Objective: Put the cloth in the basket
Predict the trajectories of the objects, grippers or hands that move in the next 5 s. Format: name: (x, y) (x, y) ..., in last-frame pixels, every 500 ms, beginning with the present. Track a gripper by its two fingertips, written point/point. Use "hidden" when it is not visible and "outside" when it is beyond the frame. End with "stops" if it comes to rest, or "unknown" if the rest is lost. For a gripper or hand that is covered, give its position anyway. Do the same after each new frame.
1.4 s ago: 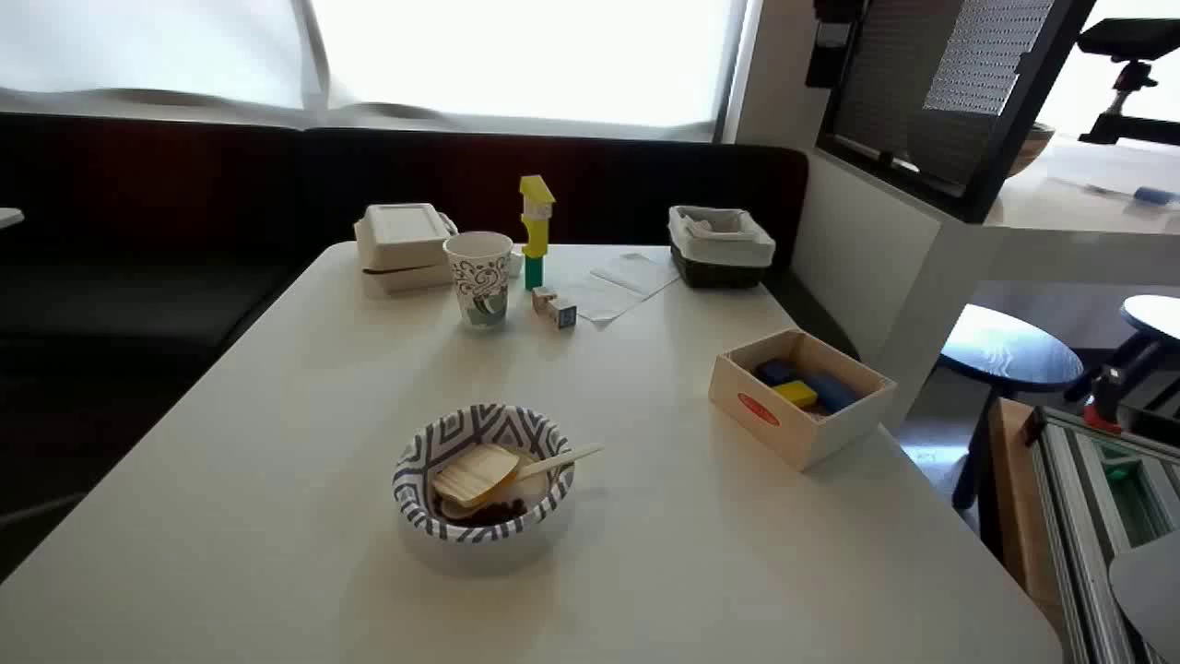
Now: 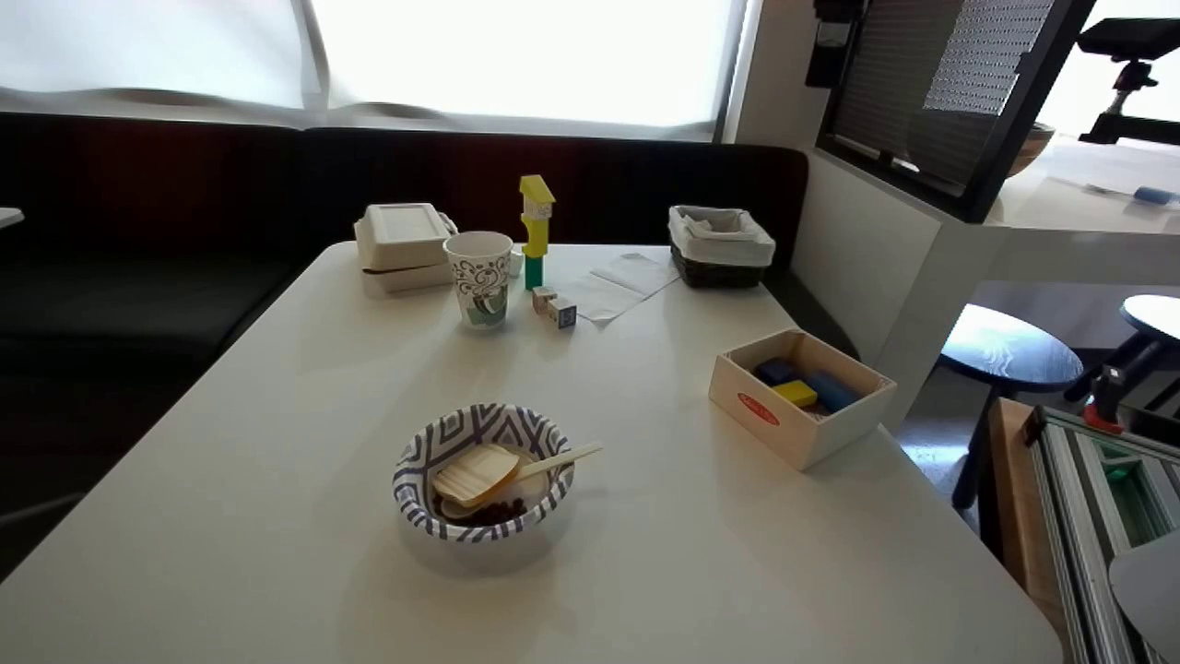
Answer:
gripper: (836, 62)/(822, 87) (836, 62)/(822, 87) (770, 89)/(759, 117) (689, 137)/(671, 161) (654, 190)/(622, 206) (648, 187)/(614, 203) (634, 213)/(602, 232) (629, 245)/(599, 265) (630, 261)/(602, 285) (633, 273)/(607, 296) (630, 279)/(611, 295)

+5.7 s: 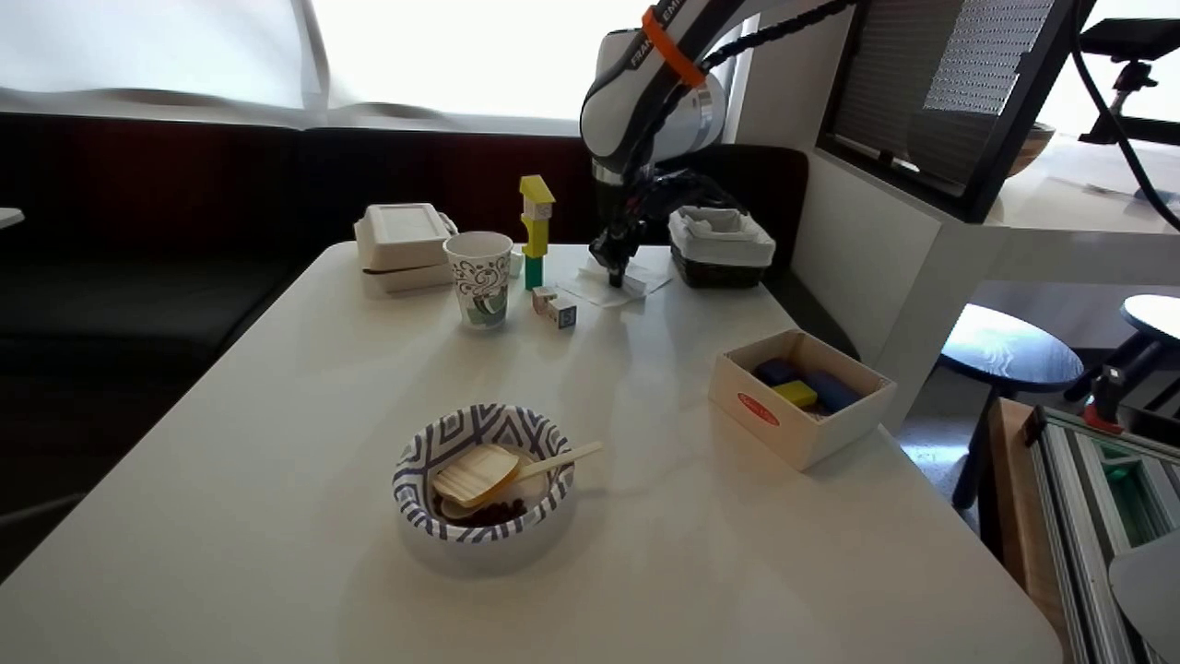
white cloth: (614, 282) (610, 265) (625, 216) (675, 197) (704, 186) (704, 185) (706, 166) (710, 157) (722, 186) (730, 208) (726, 218)
gripper: (617, 284)/(617, 284) (610, 252)/(610, 252) (632, 199)/(632, 199) (681, 172)/(681, 172) (715, 167)/(715, 167) (712, 165)/(712, 165) (689, 146)/(689, 146) (717, 137)/(716, 136) (734, 178)/(734, 178) (728, 198)/(728, 198) (728, 214)/(728, 214)

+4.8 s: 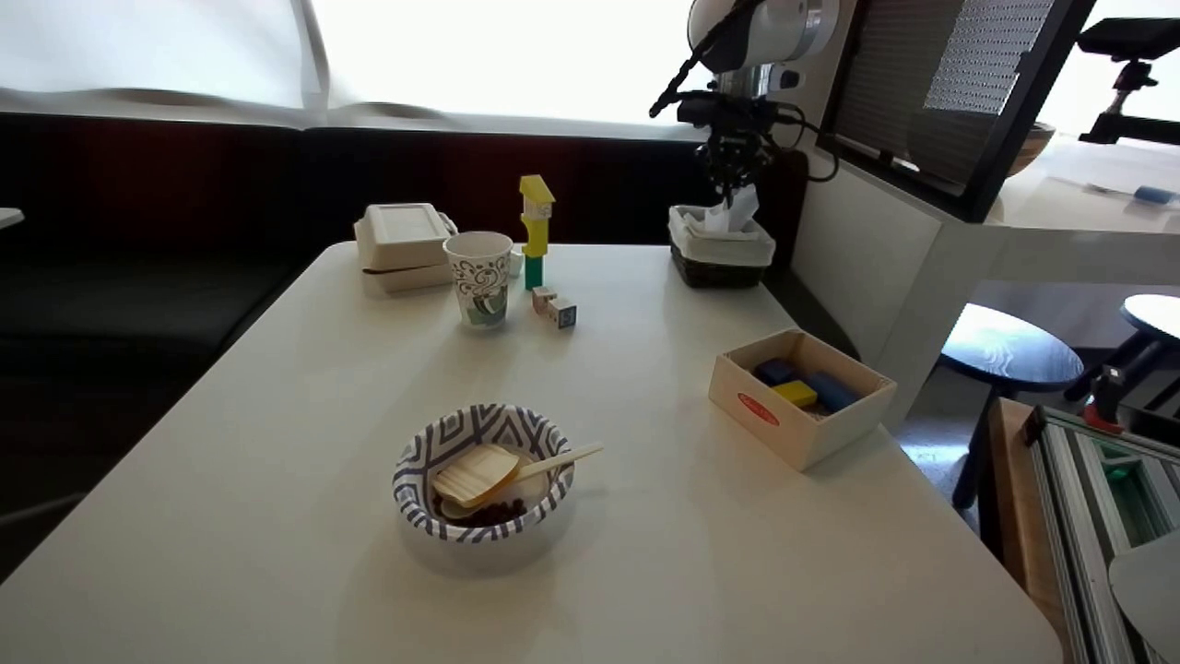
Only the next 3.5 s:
gripper: (727, 207)/(727, 207) (726, 221)/(726, 221) (716, 225)/(715, 225) (711, 234)/(710, 234) (706, 239)/(705, 239) (712, 221)/(692, 222) (742, 164)/(693, 167) (760, 135)/(704, 140)

